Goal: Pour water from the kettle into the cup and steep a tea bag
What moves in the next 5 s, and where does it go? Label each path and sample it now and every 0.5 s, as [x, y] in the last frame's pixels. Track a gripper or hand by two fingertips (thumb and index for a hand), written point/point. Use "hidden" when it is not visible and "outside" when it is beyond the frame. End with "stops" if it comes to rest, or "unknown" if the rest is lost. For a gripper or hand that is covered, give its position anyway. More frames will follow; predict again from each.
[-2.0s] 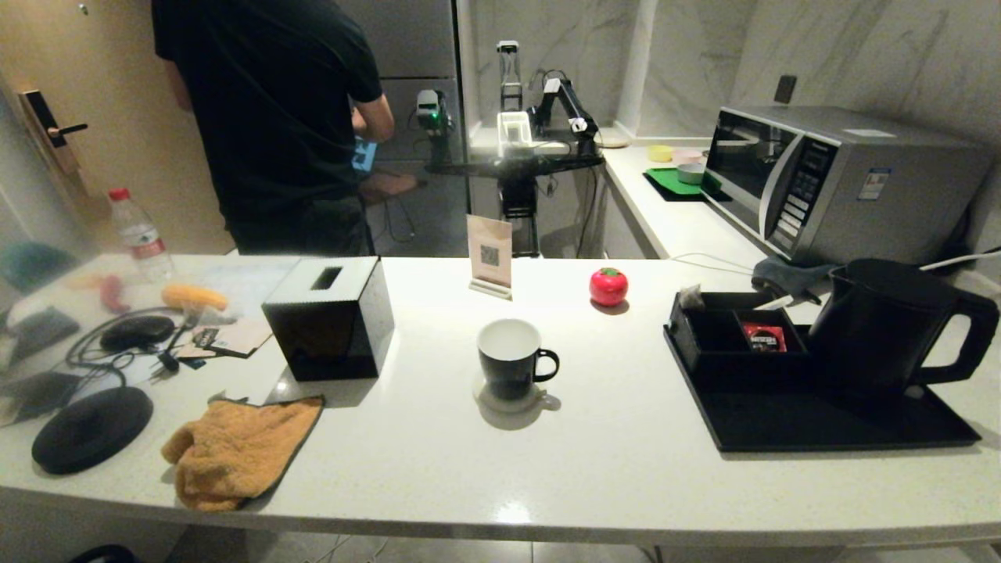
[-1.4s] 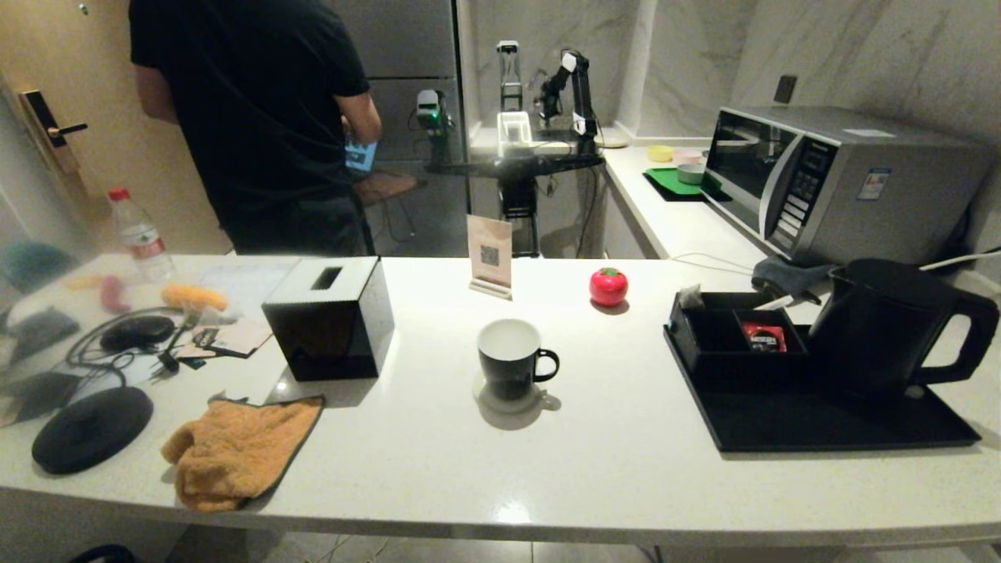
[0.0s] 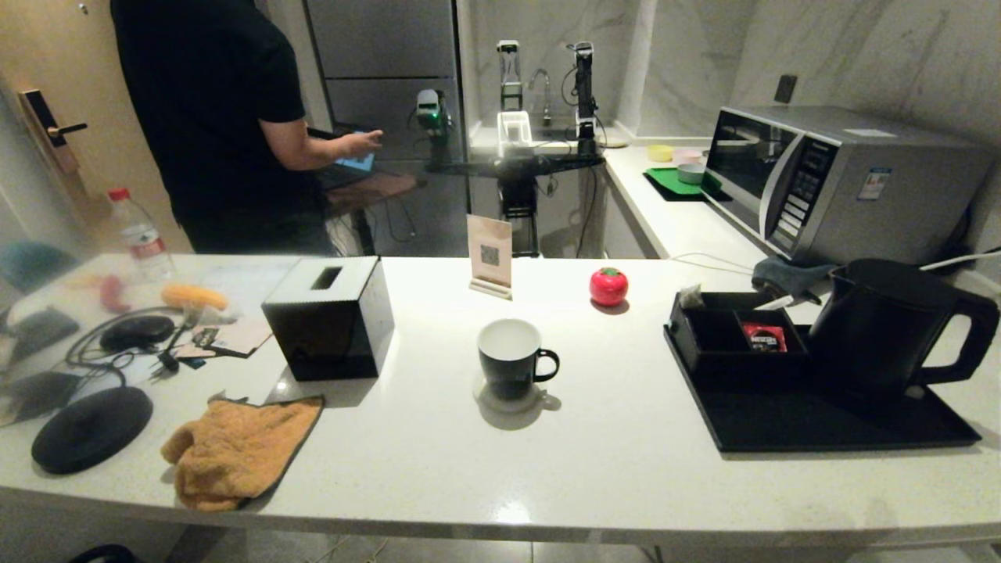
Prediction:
person's right hand: [380, 133]/[382, 144] [377, 140]/[377, 151] [374, 147]/[372, 158] [377, 149]/[374, 160] [380, 150]/[376, 160] [379, 146]/[375, 157] [371, 134]/[369, 146] [359, 119]/[363, 129] [347, 112]/[353, 122] [338, 122]/[339, 135] outside
robot's right gripper: outside outside outside outside [969, 381]/outside [946, 355]/outside [929, 347]/outside [928, 327]/outside [925, 319]/outside [917, 310]/[997, 316] [922, 304]/outside

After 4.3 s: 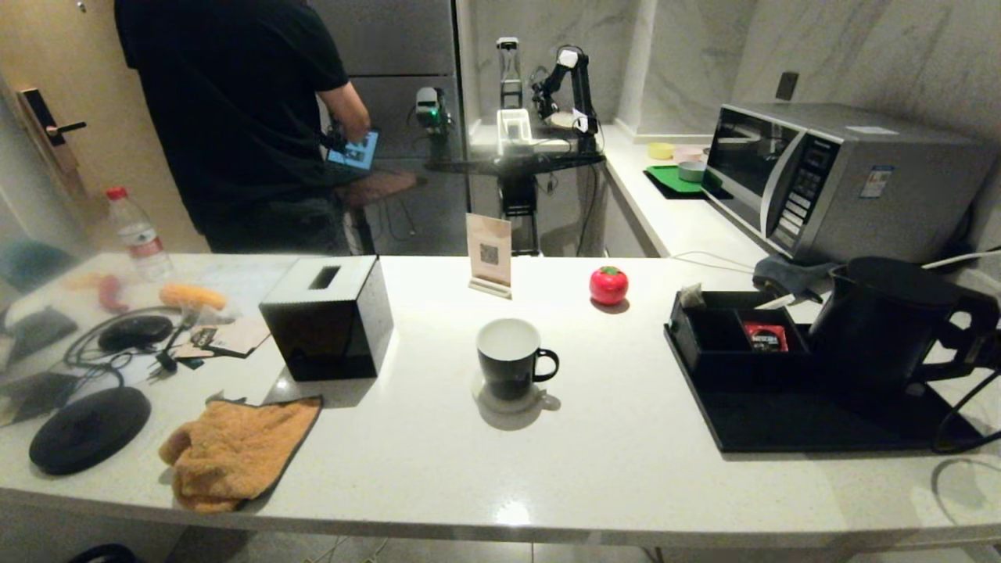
black electric kettle: [891, 327] [887, 324] [886, 324] [885, 324] [890, 325] [896, 327] [902, 334] [908, 327] [910, 322] [915, 320] [900, 311]
person's right hand: [338, 122]/[339, 135] outside outside outside outside [353, 119]/[350, 130] outside [369, 102]/[375, 106] [370, 96]/[378, 102] outside [369, 86]/[375, 92]
robot's right gripper: [917, 311]/[996, 316] [921, 306]/outside [925, 300]/outside [922, 298]/outside [943, 299]/[983, 303] [951, 302]/[973, 304] [957, 302]/[980, 305] [973, 287]/[997, 291] [993, 280]/outside outside [981, 261]/outside

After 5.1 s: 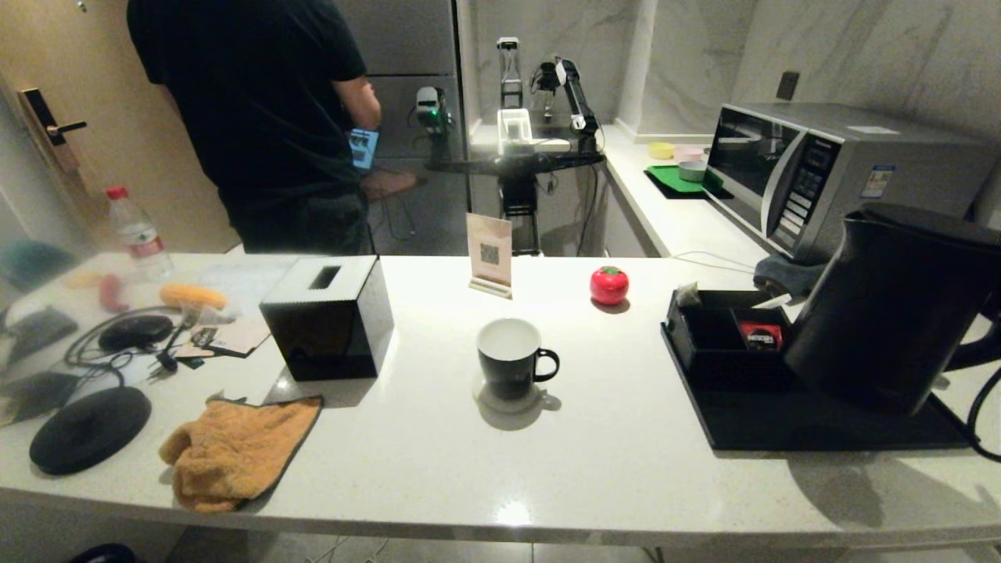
black electric kettle: [895, 308] [836, 305] [788, 308] [741, 311] [694, 314] [665, 306] [643, 308] [635, 310] [627, 313] stops
person's right hand: [369, 86]/[375, 92] [371, 86]/[377, 94] [375, 90]/[383, 97] [379, 93]/[389, 101] [383, 97]/[396, 105] [390, 103]/[403, 111] [390, 100]/[402, 108] [391, 100]/[404, 108] [393, 100]/[405, 108] [394, 98]/[406, 108] [386, 88]/[400, 98]
robot's right gripper: [968, 257]/[993, 261] [899, 248]/[922, 249] [845, 241]/[869, 242] [792, 241]/[816, 242] [749, 247]/[772, 244] [718, 239]/[740, 235] [692, 238]/[713, 231] [676, 237]/[695, 228] [661, 240]/[679, 230] [655, 238]/[673, 226] [644, 229]/[661, 216]

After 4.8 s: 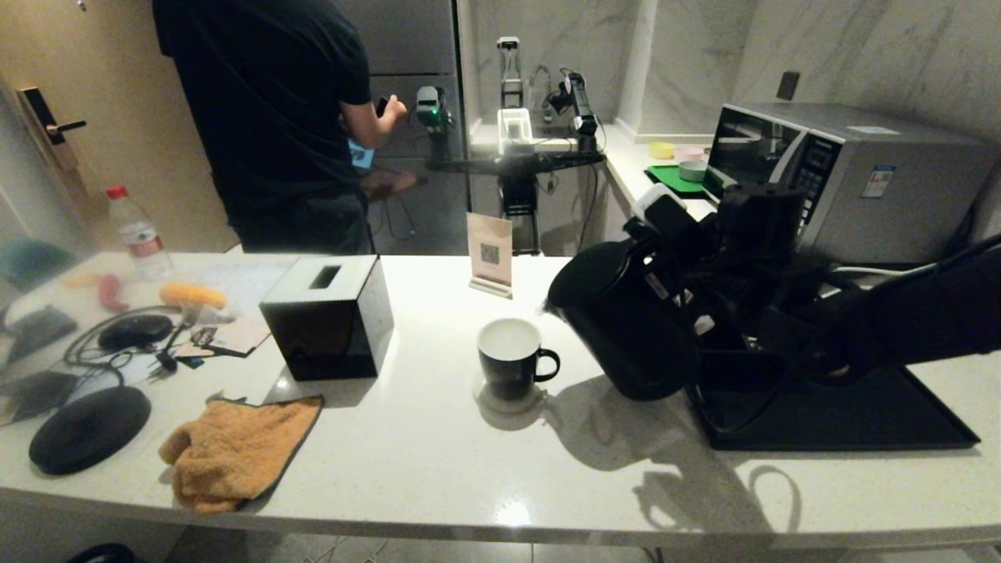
black electric kettle: [627, 316] [612, 310] [613, 316] [616, 317] [619, 318] [621, 319] [620, 320] [616, 321] [606, 312] [594, 298] [628, 281]
person's right hand: [393, 95]/[405, 105] [377, 80]/[394, 90] [380, 103]/[393, 106] [341, 130]/[347, 135] [319, 157]/[325, 165] [317, 163]/[323, 171] [377, 175]/[392, 177] [377, 221]/[389, 227] [354, 244]/[365, 250] [334, 248]/[348, 253] [310, 248]/[328, 253]
robot's right gripper: [651, 236]/[668, 223] [634, 230]/[650, 217] [631, 234]/[646, 220] [632, 235]/[646, 221] [632, 236]/[646, 220] [631, 237]/[644, 222] [630, 236]/[643, 221] [625, 239]/[638, 224] [624, 228]/[638, 214] [627, 218]/[644, 207] [649, 203]/[669, 195]

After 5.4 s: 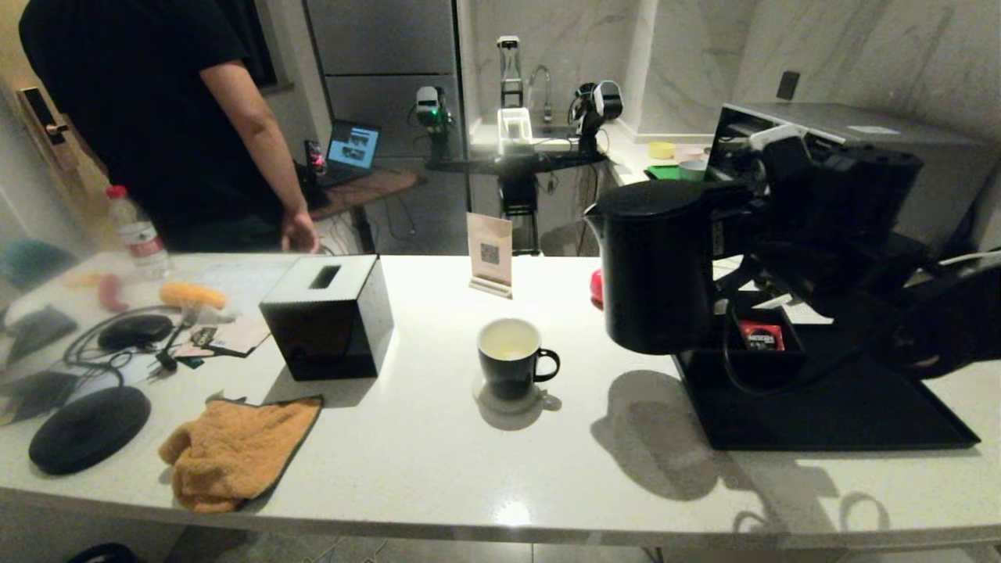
black electric kettle: [665, 266] [763, 250] [823, 261] [880, 275] [928, 288] [918, 301] [908, 315] [899, 323] [893, 325] stops
person's right hand: [289, 247]/[311, 253] [304, 244]/[323, 252] [302, 244]/[321, 252] [300, 245]/[317, 253] [299, 241]/[315, 249] [310, 204]/[322, 214] [321, 168]/[329, 180] [326, 152]/[332, 163] stops
robot's right gripper: [719, 197]/[741, 191] [835, 193]/[861, 191] [975, 194]/outside outside outside outside [993, 290]/outside [983, 297]/outside [967, 300]/[993, 306] [962, 306]/[988, 313] [958, 310]/[984, 317]

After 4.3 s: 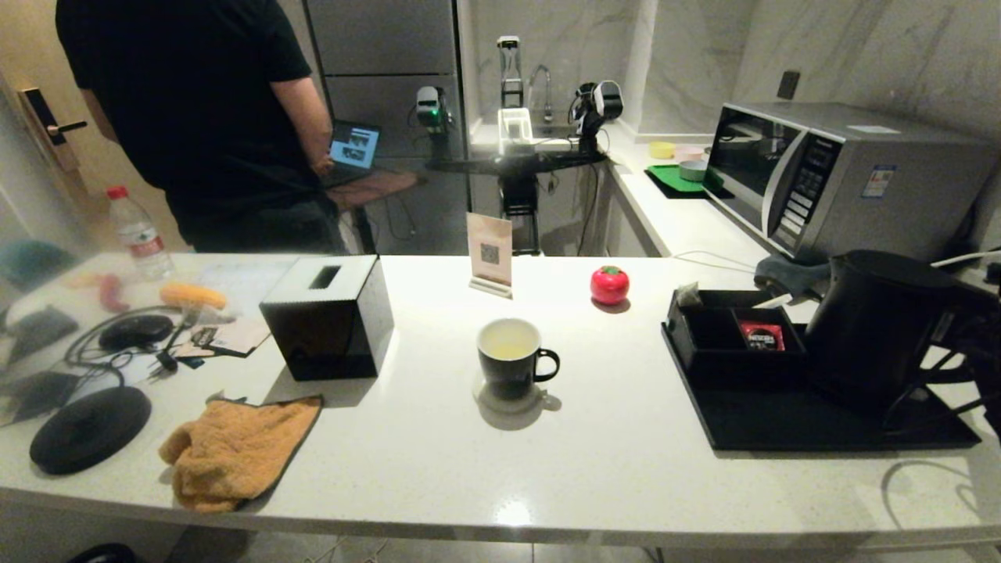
person's right hand: [321, 163]/[330, 169] [325, 156]/[334, 163] [328, 150]/[339, 157] [333, 143]/[344, 149] [346, 125]/[357, 131] [362, 117]/[373, 124] [373, 116]/[384, 125] [381, 114]/[392, 124] [387, 113]/[398, 122] stops
robot's right gripper: [963, 305]/[989, 311] [959, 311]/[984, 317] [959, 310]/[984, 316] [958, 314]/[983, 320] [940, 312]/outside [932, 318]/outside [935, 328]/outside [946, 357]/outside [960, 391]/outside [985, 424]/outside [976, 469]/[979, 469]

